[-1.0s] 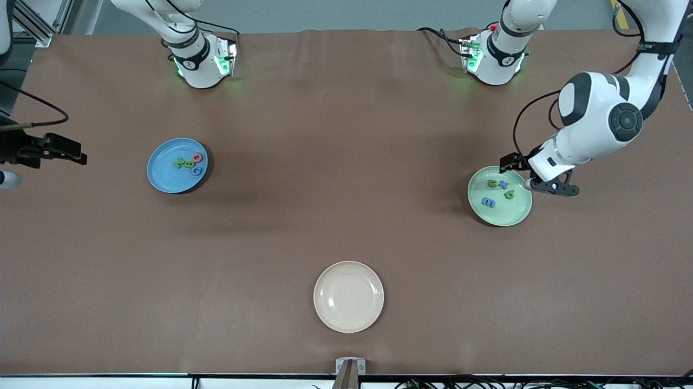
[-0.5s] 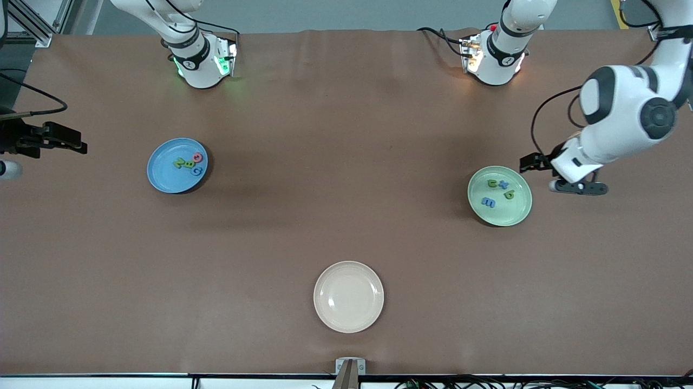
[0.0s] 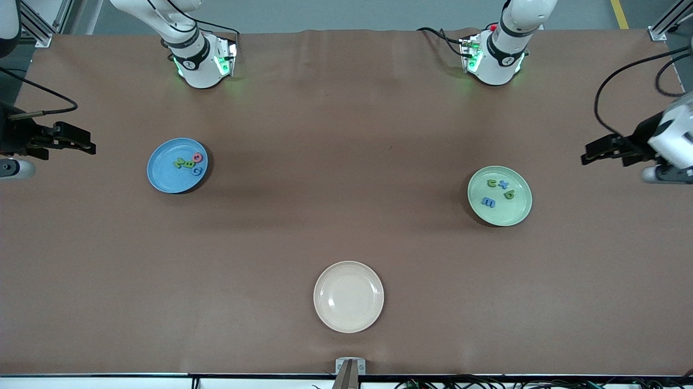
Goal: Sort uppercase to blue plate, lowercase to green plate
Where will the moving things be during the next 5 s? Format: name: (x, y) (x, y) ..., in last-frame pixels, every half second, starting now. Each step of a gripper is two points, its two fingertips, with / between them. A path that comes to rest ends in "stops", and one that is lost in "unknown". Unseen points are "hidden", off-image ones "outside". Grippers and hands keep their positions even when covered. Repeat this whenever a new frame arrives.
robot's left gripper: (583, 162)/(620, 163) (603, 149)/(644, 149) (607, 149)/(649, 148) (602, 151)/(645, 150) (598, 147)/(641, 146) (600, 146)/(644, 145) (602, 146)/(646, 145) (600, 144)/(644, 143) (602, 137)/(646, 136) (605, 136)/(650, 135) (606, 136)/(653, 135)
robot's right gripper: (50, 155)/(93, 150) (46, 153)/(90, 148) (43, 141)/(88, 136) stops

